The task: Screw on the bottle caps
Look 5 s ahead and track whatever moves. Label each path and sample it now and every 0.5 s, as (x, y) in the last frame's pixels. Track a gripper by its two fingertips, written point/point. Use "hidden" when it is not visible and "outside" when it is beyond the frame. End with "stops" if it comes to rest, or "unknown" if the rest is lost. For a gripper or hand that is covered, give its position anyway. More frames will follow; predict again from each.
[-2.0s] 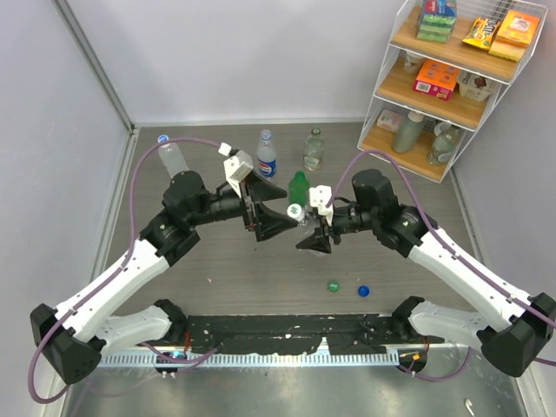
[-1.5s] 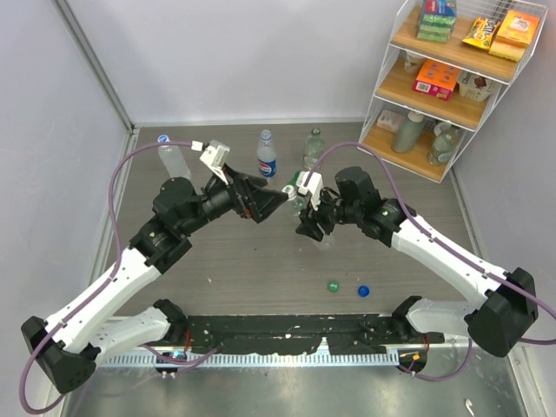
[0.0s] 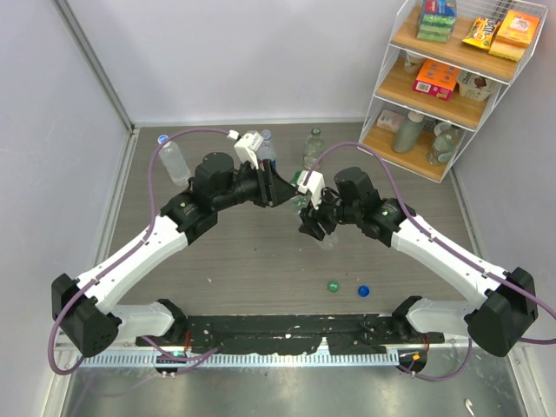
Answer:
clear plastic bottle: (314, 222) (315, 224) (315, 230) (314, 239) (313, 244) (309, 238) (308, 230) (310, 226) (312, 223) stops
white bottle cap: (293, 190) (293, 192) (295, 199) (295, 210) (291, 218) (291, 214) (292, 204) (293, 195) (294, 185) hidden hidden
robot's left gripper: (289, 188)/(298, 189) (290, 188)/(297, 190) (297, 198)/(301, 203) (303, 208)/(301, 218) (302, 218)/(296, 229) (304, 216)/(289, 249) (278, 193)/(292, 222) (247, 183)/(274, 187) (271, 183)/(294, 182) (286, 182)/(300, 182) (293, 184)/(303, 184)
robot's right gripper: (301, 229)/(308, 213) (301, 230)/(308, 214) (300, 239)/(305, 222) (299, 250)/(298, 231) (299, 257)/(296, 238) (296, 250)/(293, 231) (296, 236)/(297, 215) (302, 224)/(312, 210) (301, 226)/(310, 213) stops

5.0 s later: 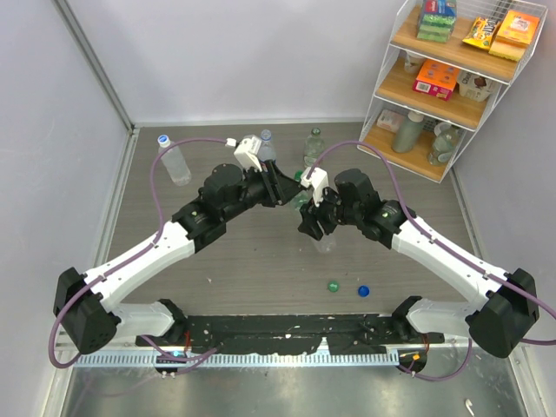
clear plastic bottle: (314, 223) (313, 224) (313, 224) (313, 225) (315, 228) (317, 240) (316, 248) (310, 239) (315, 230) stops
white bottle cap: hidden hidden hidden hidden hidden (301, 209) (298, 224) (288, 215) (291, 199) (294, 194) (294, 194)
robot's left gripper: (294, 184)/(303, 184) (292, 183)/(302, 183) (290, 181)/(297, 181) (290, 184)/(298, 185) (294, 186)/(302, 188) (307, 201)/(309, 210) (307, 225)/(304, 236) (312, 209)/(312, 243) (279, 182)/(298, 203) (279, 187)/(296, 193) (286, 190)/(299, 194)
robot's right gripper: (300, 229)/(309, 215) (300, 230)/(308, 216) (299, 231)/(308, 217) (299, 232)/(308, 218) (300, 234)/(309, 220) (302, 248)/(305, 231) (300, 263)/(297, 245) (294, 250)/(293, 231) (299, 235)/(305, 218) stops

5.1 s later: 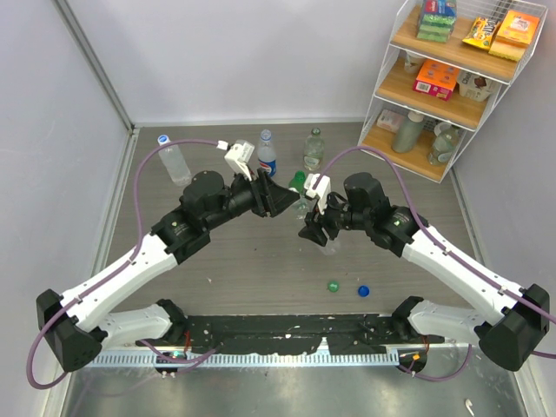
clear plastic bottle: (317, 228) (317, 230) (318, 241) (319, 249) (316, 246) (311, 240) (293, 233) (241, 221) (170, 208) (159, 202) (159, 196)
white bottle cap: (294, 195) (295, 199) (296, 216) (297, 229) (295, 227) (295, 219) (291, 213) hidden hidden hidden hidden
robot's left gripper: (288, 190)/(299, 194) (292, 190)/(298, 193) (302, 198)/(306, 204) (308, 229)/(304, 240) (307, 221)/(303, 243) (305, 221)/(305, 232) (291, 213)/(296, 222) (229, 202)/(240, 203) (159, 198)/(170, 192) (143, 190)/(151, 183) (143, 180)/(152, 174)
robot's right gripper: (301, 233)/(307, 217) (301, 233)/(308, 217) (303, 241)/(307, 223) (306, 263)/(302, 244) (302, 258)/(298, 239) (301, 255)/(298, 235) (299, 249)/(300, 217) (311, 229)/(329, 202) (331, 218)/(356, 199) stops

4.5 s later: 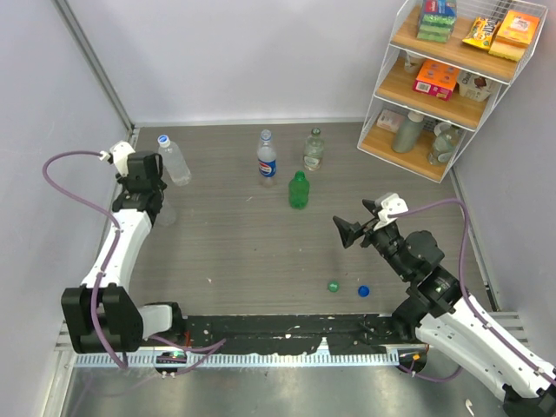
blue bottle cap: (363, 291) (363, 291) (363, 291) (363, 291) (363, 291) (363, 291) (363, 291) (363, 291) (359, 286) (343, 273) (303, 250)
robot's left gripper: (142, 189)/(151, 182) (143, 180)/(152, 174) (140, 190)/(162, 174) (138, 189)/(164, 169) (186, 225)/(207, 211) (197, 225)/(215, 215) (196, 225)/(215, 215) (197, 227)/(215, 215) (196, 229)/(215, 217) (219, 225)/(231, 215) (269, 236)/(273, 244)
robot's right gripper: (334, 217)/(361, 200) (333, 216)/(360, 200) (331, 217)/(358, 202) (341, 208)/(371, 200) (341, 208)/(372, 206) (330, 212)/(359, 213) (348, 261)/(373, 271) (355, 283)/(367, 288) (359, 287)/(361, 288) (333, 262)/(333, 262) (286, 239)/(286, 239)

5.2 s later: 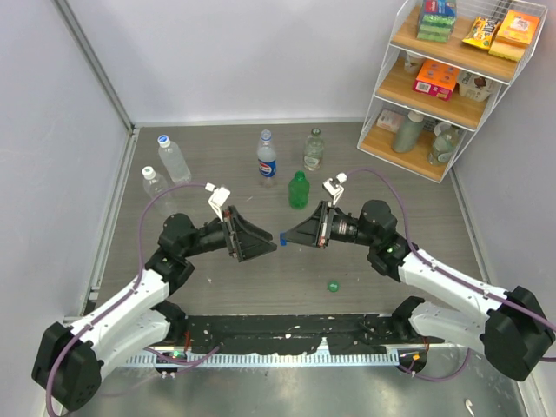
blue bottle cap: (283, 239) (282, 239) (279, 238) (273, 236) (242, 220) (226, 223) (219, 222) (220, 222) (220, 222) (222, 222) (224, 220)
green plastic bottle: (299, 190) (299, 190) (299, 190) (299, 190) (298, 190) (296, 187) hidden (280, 201) (277, 199) (272, 195) (272, 193)
robot's left gripper: (271, 236)/(276, 245) (283, 240)/(285, 247) (284, 242)/(286, 245) (282, 239)/(284, 242) (236, 220)/(242, 219) (224, 226)/(231, 224) stops
robot's right gripper: (283, 236)/(283, 236) (282, 238)/(282, 238) (282, 239)/(282, 239) (282, 230)/(287, 231) (300, 189)/(325, 176) (264, 177)/(287, 161) (264, 166)/(288, 152) (263, 170)/(287, 154) (262, 177)/(282, 161) (255, 175)/(274, 160) (250, 166)/(266, 152)

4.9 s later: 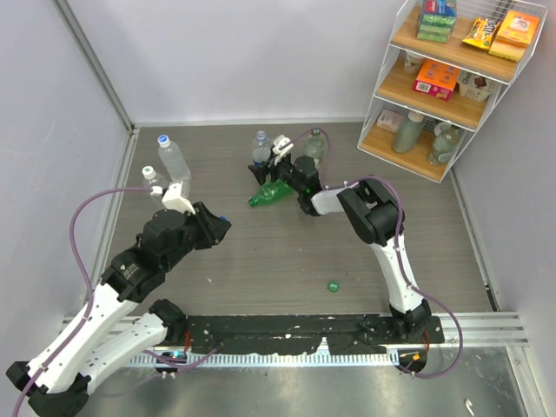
blue bottle cap: (223, 220) (229, 218) (243, 214) (259, 211) (265, 212) (266, 217) (265, 219) (263, 221) (261, 222) (266, 226) (269, 228)
Pepsi bottle: (261, 157) (271, 150) (285, 176) (301, 215) (304, 229) (301, 232) (301, 233) (301, 234) (302, 235) (304, 238) (305, 240)
robot's left gripper: (221, 224)/(228, 222) (225, 221)/(233, 219) (244, 213)/(251, 213) (258, 208)/(265, 209) (267, 218)/(274, 218) (266, 224)/(274, 224) (264, 223)/(271, 223) (259, 225)/(266, 225) (262, 227)/(268, 228) (265, 231)/(271, 232) (268, 235)/(274, 236)
robot's right gripper: (250, 166)/(266, 152) (256, 158)/(262, 151) (274, 200)/(280, 191) (304, 232)/(309, 221) (299, 240)/(303, 229) (301, 240)/(304, 228) (303, 242)/(306, 231) (301, 243)/(303, 230) (305, 246)/(306, 234) stops

